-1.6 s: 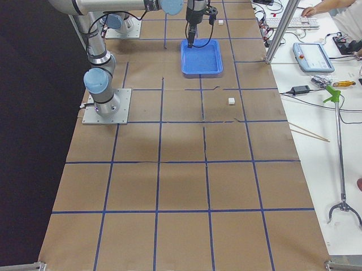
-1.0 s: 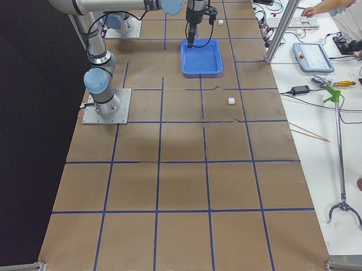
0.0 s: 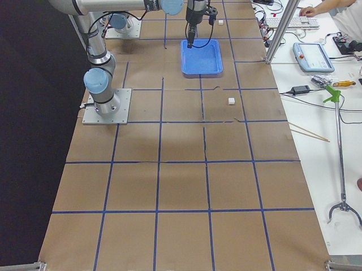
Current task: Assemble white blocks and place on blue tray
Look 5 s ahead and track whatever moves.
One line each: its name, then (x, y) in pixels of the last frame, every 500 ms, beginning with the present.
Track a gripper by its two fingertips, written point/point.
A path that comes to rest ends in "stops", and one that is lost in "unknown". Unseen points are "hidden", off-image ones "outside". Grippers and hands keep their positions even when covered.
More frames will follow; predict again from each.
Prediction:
white block: (221, 23) (221, 23) (221, 23) (221, 23) (221, 23) (221, 23) (220, 23) (219, 25) (208, 38) (199, 51) (199, 55)
robot's left gripper: outside (216, 3)/(216, 9) (219, 13)/(219, 20) (220, 17)/(220, 24) (220, 20)/(220, 25) (221, 23)/(221, 25) (220, 22)/(220, 25) (216, 32)/(214, 35) (203, 46)/(199, 47) (200, 53)/(195, 53) (201, 56)/(197, 57)
robot's right gripper: (191, 37)/(189, 48) (191, 37)/(192, 49) (191, 41)/(199, 52) (197, 49)/(212, 55) (213, 64)/(230, 63) (223, 77)/(239, 76) (225, 88)/(240, 88) (225, 96)/(240, 96) (224, 101)/(239, 100) (225, 101)/(238, 101) (228, 101)/(236, 101)

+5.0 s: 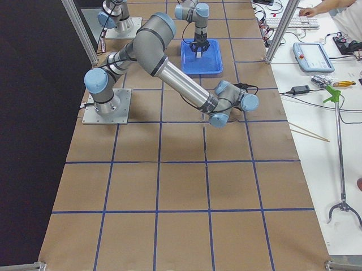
robot's left gripper: (201, 56)/(197, 57) (205, 52)/(193, 53) (202, 29)/(190, 31) (200, 4)/(191, 9) outside stops
robot's right gripper: (228, 101)/(236, 101) (228, 101)/(235, 101) (230, 100)/(235, 100) (230, 89)/(236, 88) (214, 75)/(220, 74) (204, 63)/(209, 62) (200, 57)/(205, 57) (200, 59)/(205, 59) (198, 59)/(203, 60) stops

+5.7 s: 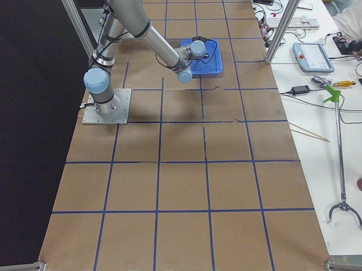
robot's right gripper: (196, 58)/(201, 58) (196, 58)/(201, 58) (196, 58)/(201, 58) (196, 58)/(201, 58) (196, 58)/(201, 58) (196, 58)/(201, 59) (196, 59)/(201, 59) (195, 58)/(203, 59) (194, 56)/(206, 58) (196, 53)/(208, 57) (197, 53)/(207, 60)

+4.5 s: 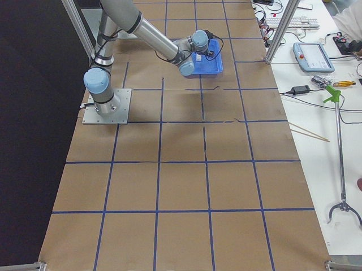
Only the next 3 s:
robot's right gripper: (196, 53)/(208, 57) (197, 53)/(207, 60) (196, 51)/(203, 61) (194, 43)/(198, 55) (193, 37)/(197, 48) (190, 35)/(192, 47) (185, 33)/(186, 44)

